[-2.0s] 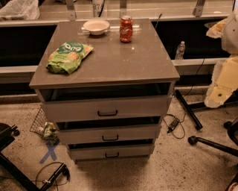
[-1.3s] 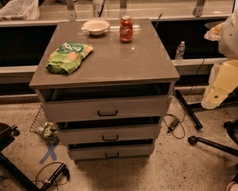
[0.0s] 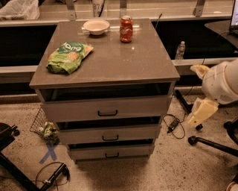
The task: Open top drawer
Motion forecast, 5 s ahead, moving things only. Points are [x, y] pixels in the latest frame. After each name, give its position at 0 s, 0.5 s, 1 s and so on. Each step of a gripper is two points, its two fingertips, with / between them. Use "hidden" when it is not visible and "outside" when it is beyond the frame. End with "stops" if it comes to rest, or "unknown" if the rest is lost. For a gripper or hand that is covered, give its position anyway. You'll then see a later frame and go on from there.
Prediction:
grey top drawer: [106, 87] [106, 87] [106, 87] [106, 87] [106, 87] [106, 87] [106, 87] [106, 87] [106, 87] [106, 91] [106, 94]
robot gripper with yellow fingers: [192, 68]/[190, 124] [182, 77]/[183, 131] [173, 86]/[175, 137] [168, 87]/[169, 137] [153, 92]/[150, 137] [148, 88]/[146, 131] [142, 87]/[141, 129] [140, 90]/[138, 122] [138, 94]/[135, 115] [137, 99]/[135, 116] [136, 105]/[135, 117]

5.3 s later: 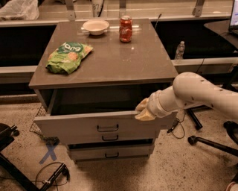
grey top drawer: [106, 97] [106, 100] [106, 104] [106, 107] [106, 109] stops
robot gripper with yellow fingers: [136, 109]/[136, 118] [139, 114]/[138, 123] [141, 119]/[141, 128] [143, 124]/[143, 133] [145, 126]/[145, 136] [150, 119]/[151, 125] [151, 111]/[152, 115] [148, 106]/[149, 110] [142, 109]/[142, 113] [137, 113]/[138, 116] [132, 116]/[133, 119]

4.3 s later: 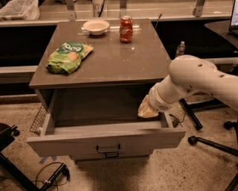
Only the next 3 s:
grey top drawer: [106, 109] [106, 109] [106, 110] [107, 117] [107, 124] [107, 128] [107, 128]
robot gripper with yellow fingers: [138, 112]/[139, 115] [134, 115]/[134, 118] [133, 124]/[133, 128] [136, 134]/[137, 138] [138, 141]/[139, 145] [139, 143]/[139, 150] [139, 140]/[139, 154]

